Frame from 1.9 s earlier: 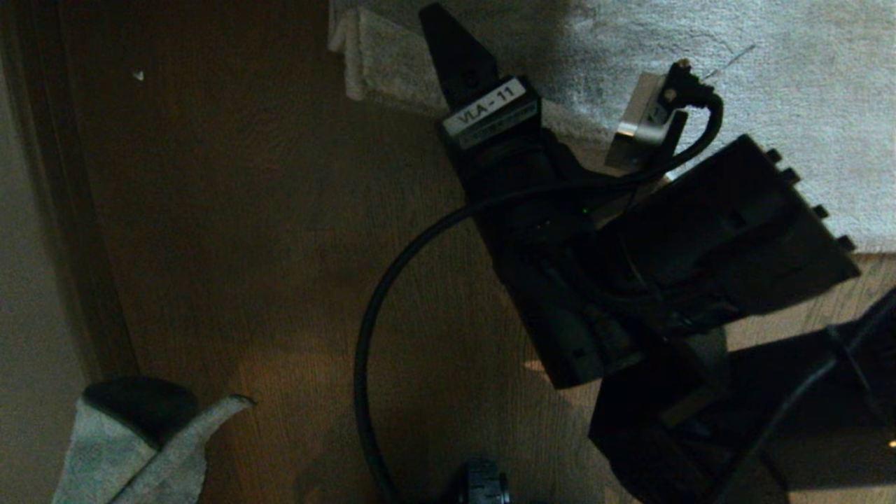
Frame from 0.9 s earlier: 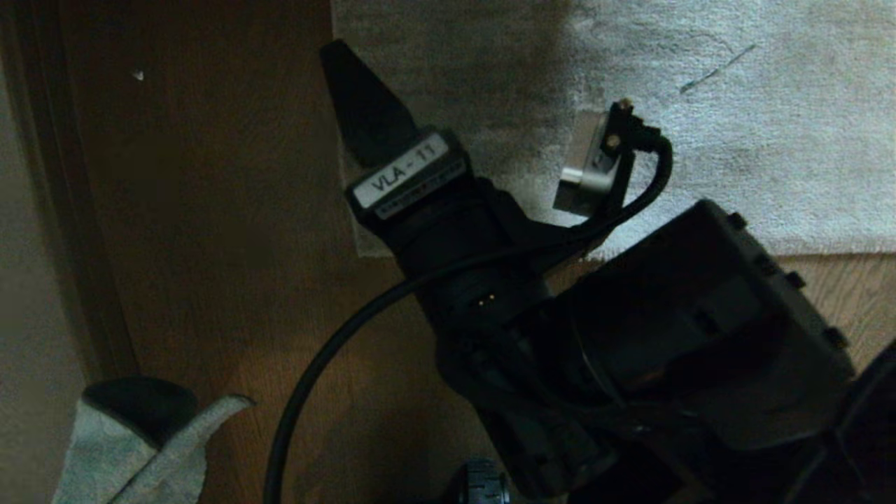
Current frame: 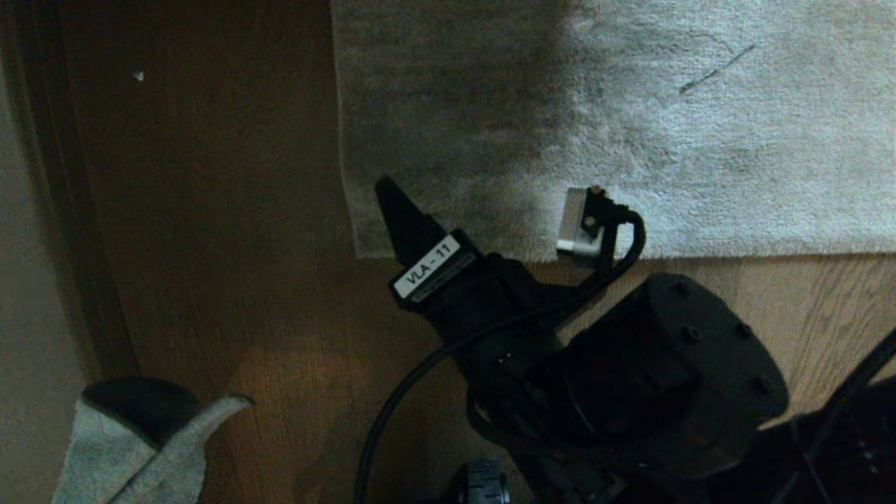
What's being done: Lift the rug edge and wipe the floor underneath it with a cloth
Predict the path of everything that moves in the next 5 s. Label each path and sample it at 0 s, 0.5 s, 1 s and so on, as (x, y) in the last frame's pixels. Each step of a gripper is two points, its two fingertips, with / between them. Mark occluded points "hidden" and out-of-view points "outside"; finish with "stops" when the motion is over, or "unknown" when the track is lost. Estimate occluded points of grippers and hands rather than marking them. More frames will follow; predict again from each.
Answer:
robot's right gripper: (360, 186)/(405, 221) (410, 237)/(411, 238) (456, 255)/(457, 255) (517, 255)/(519, 256) (531, 268)/(532, 268) (561, 262)/(562, 262) (572, 235)/(573, 236) (556, 224)/(556, 224) (541, 212)/(542, 213) (524, 223)/(525, 223) (522, 244)/(523, 245)

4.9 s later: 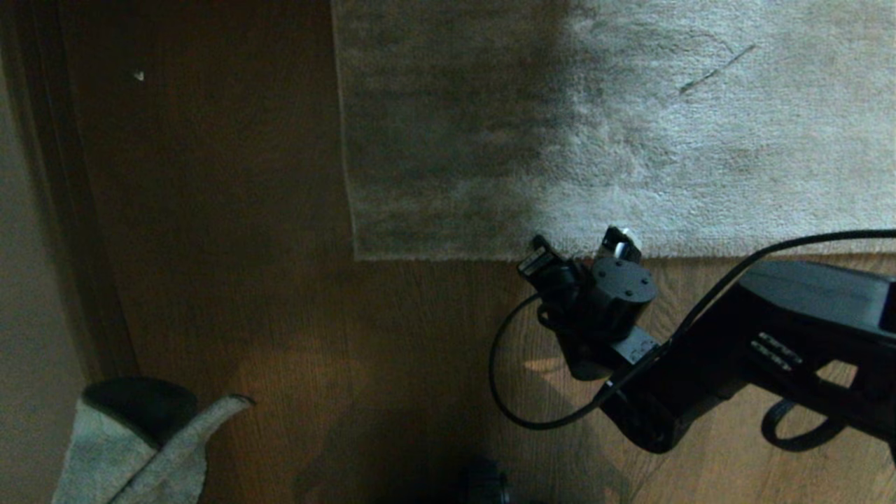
robot's right gripper: (520, 238)/(521, 239) (525, 246)/(526, 247) (549, 234)/(550, 235) (552, 235)/(553, 235) (566, 210)/(567, 211) (605, 196)/(606, 197) (635, 220)/(636, 220) (697, 241)/(699, 242) (840, 271)/(842, 272) outside outside

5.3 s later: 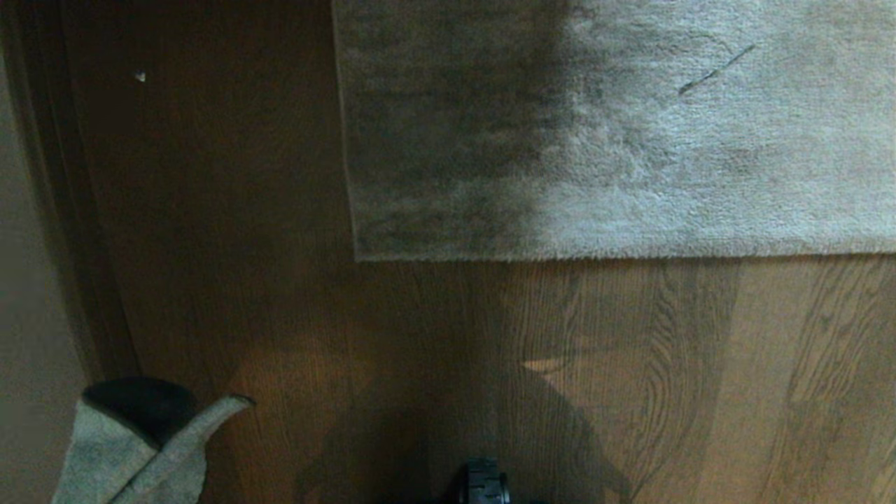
grey cleaning cloth: (143, 454) (143, 454) (143, 454) (143, 454) (143, 454) (144, 452) (147, 448) (155, 401) (200, 323) (228, 264) (223, 230)
robot's left gripper: outside outside outside outside outside outside outside (57, 470)/(60, 471) (136, 356)/(139, 356) (169, 285)/(171, 286) (172, 255)/(174, 255)

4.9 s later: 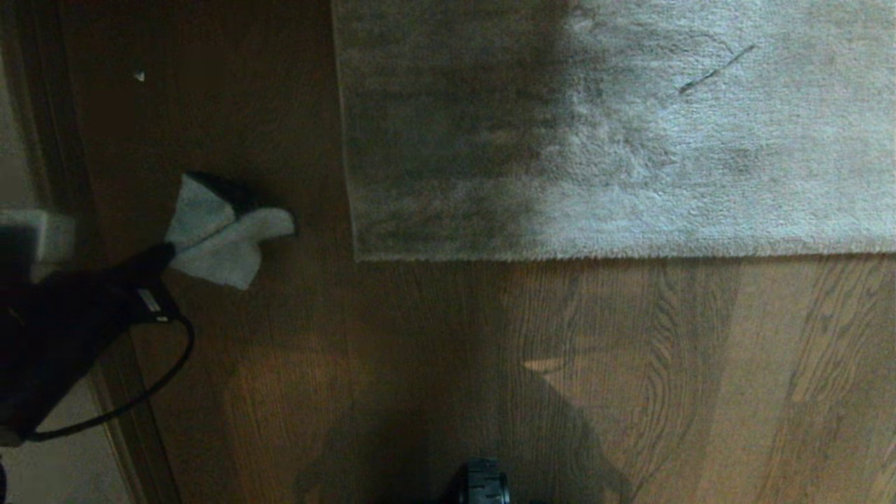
robot's left gripper: (169, 251)/(171, 251) (179, 261)/(181, 261) (168, 259)/(169, 259) (154, 247)/(156, 247) (131, 231)/(133, 231) (132, 235)/(135, 235) (110, 241)/(162, 237) (92, 242)/(168, 236) (58, 258)/(152, 250) (49, 287)/(139, 279) (91, 299)/(95, 299)

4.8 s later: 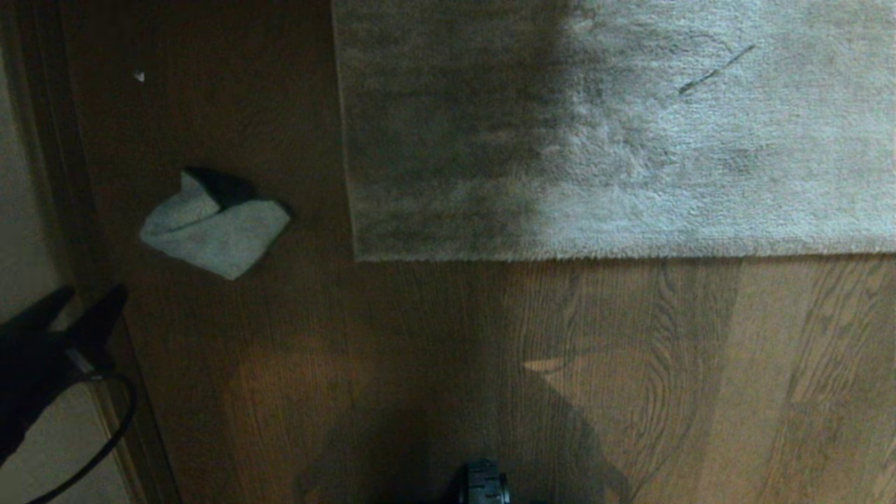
robot's left gripper: (67, 297)/(120, 292) (95, 313)/(97, 312) (94, 370)/(97, 370) (110, 493)/(112, 493) outside outside stops

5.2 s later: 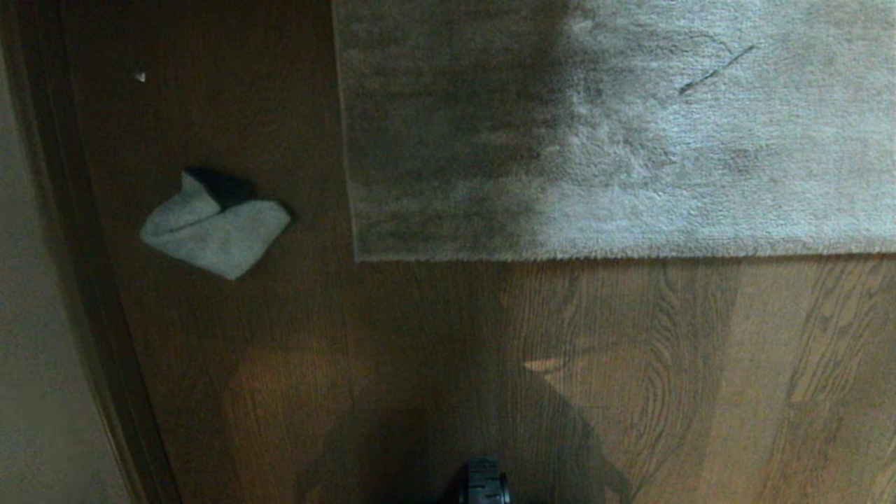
grey rug: (617, 129) (618, 129) (620, 132) (627, 139) (635, 148) (642, 160) (648, 171) (652, 181) (655, 194) (657, 207) (658, 223)
grey cleaning cloth: (214, 224) (215, 224) (224, 230) (248, 247) (269, 263) (285, 280) (298, 298) (308, 316) (316, 335) (322, 354) (328, 373)

